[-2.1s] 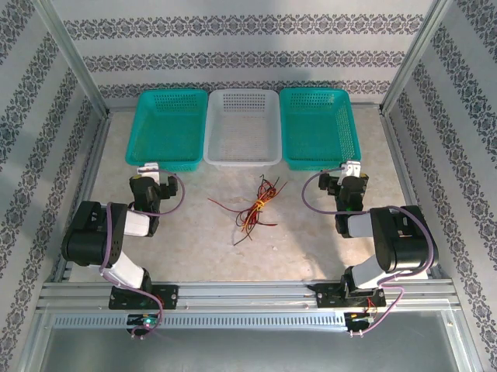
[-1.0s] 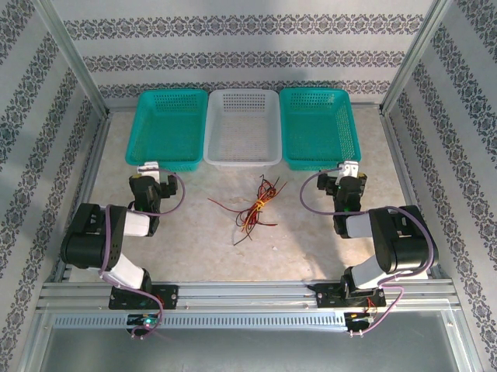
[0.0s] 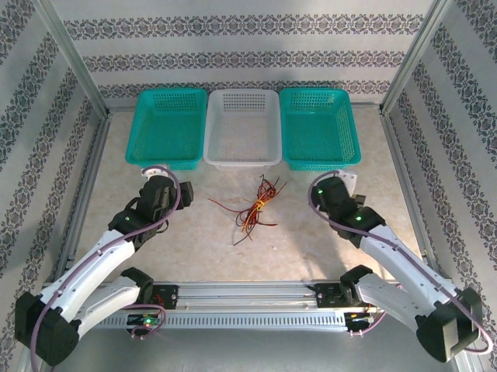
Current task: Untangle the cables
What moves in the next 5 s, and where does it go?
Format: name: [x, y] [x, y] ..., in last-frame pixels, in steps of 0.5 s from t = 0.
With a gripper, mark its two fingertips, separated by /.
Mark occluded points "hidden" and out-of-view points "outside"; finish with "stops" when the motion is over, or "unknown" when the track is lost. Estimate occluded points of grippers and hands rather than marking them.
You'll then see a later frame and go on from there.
bundle of red, black and yellow cables: [255, 209] [255, 209] [255, 209] [255, 209] [255, 209] [258, 206] [253, 191] [247, 191] [239, 191] stops
yellow cable: [259, 205] [259, 205] [259, 205] [259, 205] hidden hidden [252, 184] [245, 187] [237, 191] stops
red cable: [257, 208] [257, 208] [257, 208] [257, 208] [258, 208] [260, 205] [254, 190] [248, 191] [240, 192] stops
robot's left gripper: [159, 189]/[185, 185] [184, 192]/[206, 193] [191, 193]/[212, 193] [202, 194]/[221, 195] [202, 193]/[219, 194] [202, 192]/[222, 192] [213, 172]/[234, 173] [232, 170]/[246, 172] [234, 179]/[245, 179] [240, 178]/[247, 177] [244, 176]/[245, 175]
robot's right gripper: [320, 190]/[350, 197] [282, 200]/[314, 200] [270, 214]/[300, 212] [255, 218]/[281, 219] [245, 216]/[266, 219] [253, 219]/[257, 220] [259, 201]/[260, 201] [256, 209]/[257, 208] [252, 208]/[253, 207] stops

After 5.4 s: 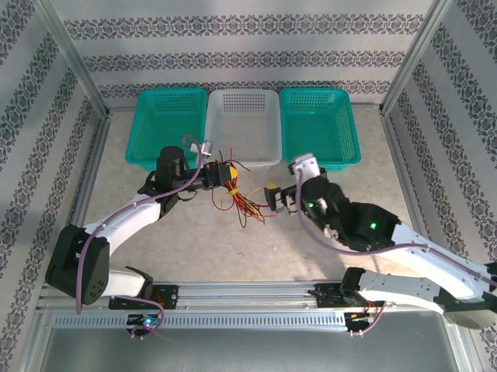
bundle of red, black and yellow cables: [236, 191] [236, 188] [237, 188] [241, 181] [246, 172] [238, 154] [224, 144] [212, 148] [215, 150] [222, 152] [226, 153]
yellow cable: [235, 193] [234, 190] [234, 190] [238, 183] [243, 175] [235, 159] [220, 149] [210, 152] [212, 154] [216, 154] [219, 155]
red cable: [238, 193] [237, 190] [238, 190] [243, 182] [248, 173] [240, 155] [225, 145] [213, 148] [216, 151] [222, 152] [226, 153]
robot's left gripper: [235, 173]/[236, 173] [235, 165]/[236, 165] [236, 167]/[236, 167] [244, 168]/[244, 169] [250, 158]/[248, 159] [227, 126]/[227, 128] [209, 126]/[210, 126] [189, 133]/[190, 132] [194, 137]/[194, 136] [204, 136]/[203, 134] [207, 133]/[206, 133]
robot's right gripper: [270, 185]/[301, 173] [251, 189]/[262, 186] [253, 184]/[254, 184] [259, 168]/[259, 168] [255, 161]/[256, 161] [239, 179]/[239, 179] [245, 186]/[247, 187] [251, 196]/[265, 195] [237, 190]/[251, 185] [273, 168]/[284, 166] [260, 178]/[267, 178]

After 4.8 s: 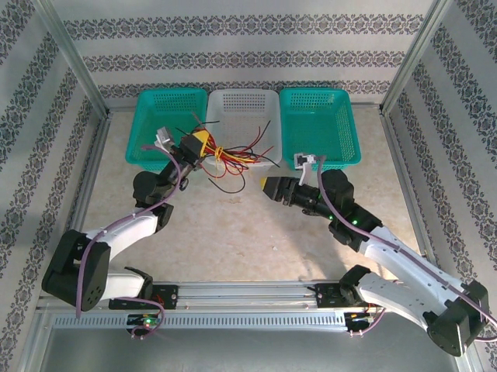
bundle of red, black and yellow cables: [226, 153] [225, 154] [225, 154] [214, 151] [209, 150] [205, 149] [203, 149] [201, 150] [199, 150] [199, 152] [214, 155]
yellow cable: [219, 154] [219, 157] [218, 157] [207, 155] [202, 154] [199, 154] [198, 154] [198, 155] [196, 155] [196, 156] [212, 158]
red cable: [226, 153] [225, 154] [225, 154] [214, 151] [209, 150] [205, 149] [203, 149] [202, 150] [200, 150] [200, 152] [214, 155]
robot's left gripper: [207, 134]/[206, 133] [209, 136]/[208, 135] [207, 134]/[206, 134] [192, 135]/[191, 134] [185, 137]/[184, 136] [182, 137]/[181, 136] [180, 137]/[180, 136] [180, 139]/[180, 138] [179, 138]/[178, 137] [176, 138]/[176, 137] [202, 146]/[201, 145]
robot's right gripper: [260, 180]/[268, 180] [257, 180]/[264, 177] [253, 185]/[262, 182] [240, 186]/[245, 185] [221, 191]/[225, 190] [203, 179]/[209, 178] [196, 179]/[201, 179] [198, 175]/[207, 176] [196, 175]/[200, 176] [195, 175]/[195, 175] [219, 182]/[219, 182]

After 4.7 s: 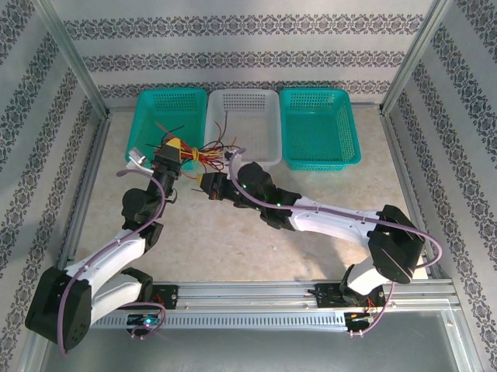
bundle of red, black and yellow cables: [199, 153] [223, 156] [231, 162] [235, 168] [245, 188] [241, 195] [245, 195] [263, 191] [266, 193] [266, 191] [251, 156]
yellow cable: [196, 157] [223, 160] [231, 165] [235, 171] [244, 190] [243, 195] [243, 185] [262, 184] [266, 187] [266, 186] [252, 160]
red cable: [200, 153] [224, 157] [232, 162] [235, 168] [245, 189] [243, 195] [245, 193] [264, 190] [267, 192] [267, 190] [251, 156]
robot's left gripper: [177, 140]/[176, 139] [209, 142]/[208, 141] [218, 158]/[217, 156] [215, 156]/[215, 155] [237, 171]/[237, 174] [241, 192]/[241, 196] [250, 201]/[250, 204] [268, 202]/[268, 205] [271, 207]/[271, 210] [271, 206]/[271, 209] [244, 148]/[248, 151]
robot's right gripper: [199, 179]/[199, 179] [228, 169]/[228, 169] [257, 152]/[257, 152] [275, 163]/[290, 164] [293, 151]/[308, 154] [264, 161]/[271, 165] [255, 167]/[263, 167] [262, 160]/[275, 157] [256, 165]/[268, 161] [260, 165]/[262, 165] [280, 150]/[281, 150]

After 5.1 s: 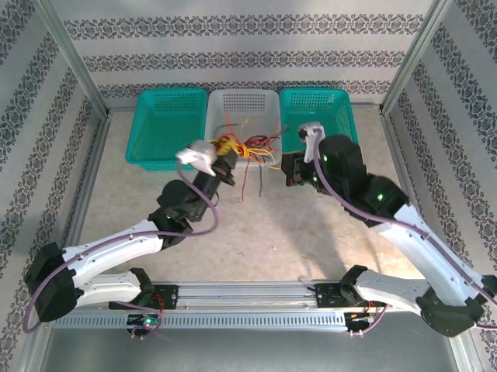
bundle of red, black and yellow cables: [247, 148] [264, 149] [264, 152] [237, 159] [210, 167] [208, 176] [220, 151] [223, 153] [222, 154] [218, 163] [217, 179]
yellow cable: [248, 153] [270, 156] [273, 160] [248, 166] [223, 172] [225, 185] [239, 167] [241, 168] [248, 170] [266, 177] [337, 169]
red cable: [248, 148] [265, 149] [265, 153] [238, 160] [210, 167] [209, 174] [220, 150] [223, 151] [222, 154] [218, 164] [217, 179]
robot's left gripper: [228, 139]/[232, 140] [244, 131]/[244, 130] [263, 137]/[262, 137] [234, 154]/[234, 152] [199, 159]/[199, 157] [187, 169]/[187, 166] [198, 141]/[197, 139] [200, 141]/[200, 138] [201, 140]/[201, 138] [198, 153]/[198, 151] [195, 169]/[195, 167]
robot's right gripper: [283, 156]/[283, 156] [292, 177]/[292, 177] [276, 144]/[276, 145] [302, 87]/[302, 87] [367, 132]/[367, 132] [392, 125]/[393, 127] [266, 197]/[283, 192] [254, 179]/[264, 174] [257, 174]/[257, 174] [292, 180]/[292, 180] [349, 183]/[349, 183]

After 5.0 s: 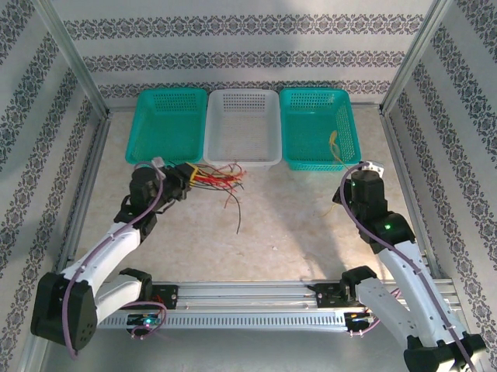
bundle of red, black and yellow cables: [217, 179] [246, 213] [242, 217] [238, 220] [237, 222] stops
yellow cable: [337, 169] [309, 164] [285, 162] [262, 160] [244, 158] [189, 121] [165, 117] [163, 127] [165, 136] stops
red cable: [217, 179] [248, 209] [244, 211] [239, 212] [237, 213] [237, 213] [237, 213] [237, 213] [237, 211] [240, 200] [259, 173]
robot's left gripper: [196, 170]/[196, 167] [231, 203]/[239, 186] [217, 182]/[233, 172] [226, 153]/[235, 154] [233, 139]/[235, 138] [191, 109]/[191, 109] [148, 101]/[149, 100] [156, 121]/[166, 101] [148, 146]/[163, 129] [208, 195]/[218, 191] [242, 195]/[247, 193]
robot's right gripper: [349, 183]/[349, 183] [322, 175]/[322, 175] [297, 170]/[297, 170] [275, 171]/[275, 171] [253, 174]/[253, 174] [248, 179]/[260, 177] [262, 183]/[274, 182] [264, 192]/[281, 191] [240, 227]/[255, 222] [243, 212]/[243, 212] [260, 170]/[260, 170]

